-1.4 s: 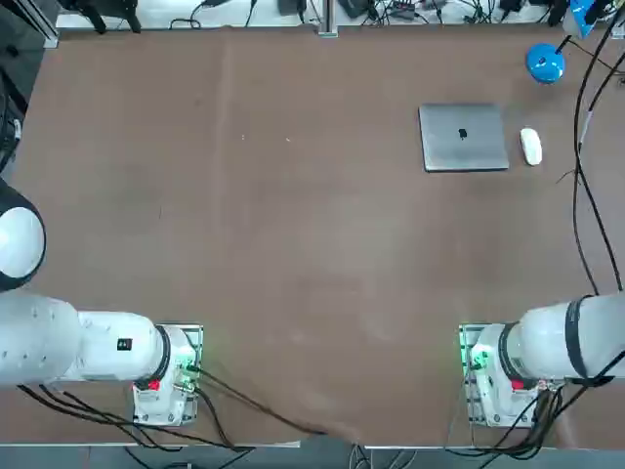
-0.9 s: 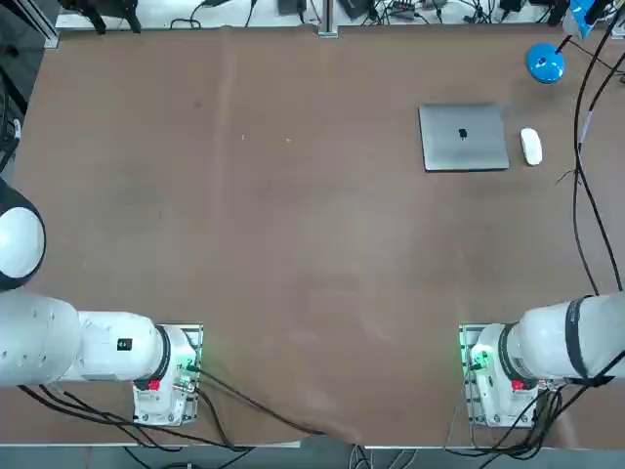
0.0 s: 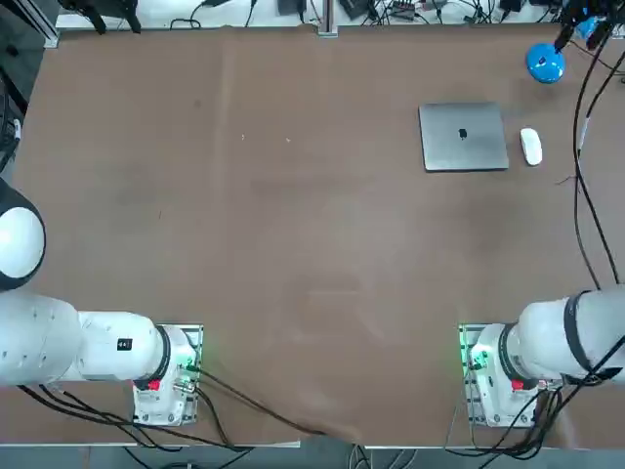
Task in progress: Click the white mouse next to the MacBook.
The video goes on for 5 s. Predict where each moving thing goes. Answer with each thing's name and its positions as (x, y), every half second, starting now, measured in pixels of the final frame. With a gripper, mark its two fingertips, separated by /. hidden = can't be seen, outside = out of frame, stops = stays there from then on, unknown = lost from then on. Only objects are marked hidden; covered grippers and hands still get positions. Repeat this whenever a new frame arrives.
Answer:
right gripper: (558, 49)/(590, 49) (548, 87)/(566, 88) (538, 113)/(549, 113) (532, 128)/(540, 128) (528, 141)/(534, 141) (526, 147)/(532, 147) (525, 152)/(531, 152) (524, 155)/(530, 155) (528, 147)/(535, 147) (545, 107)/(560, 107) (544, 67)/(568, 67)

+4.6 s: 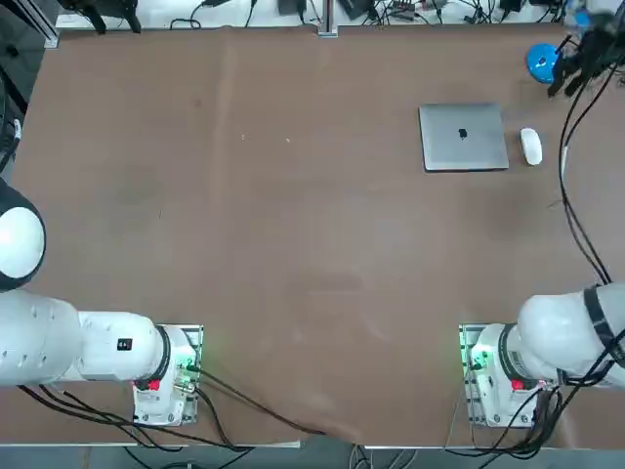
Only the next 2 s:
right gripper: (551, 95)/(568, 95) (541, 58)/(568, 58) (532, 21)/(567, 21) (532, 25)/(570, 23) (532, 37)/(569, 35)

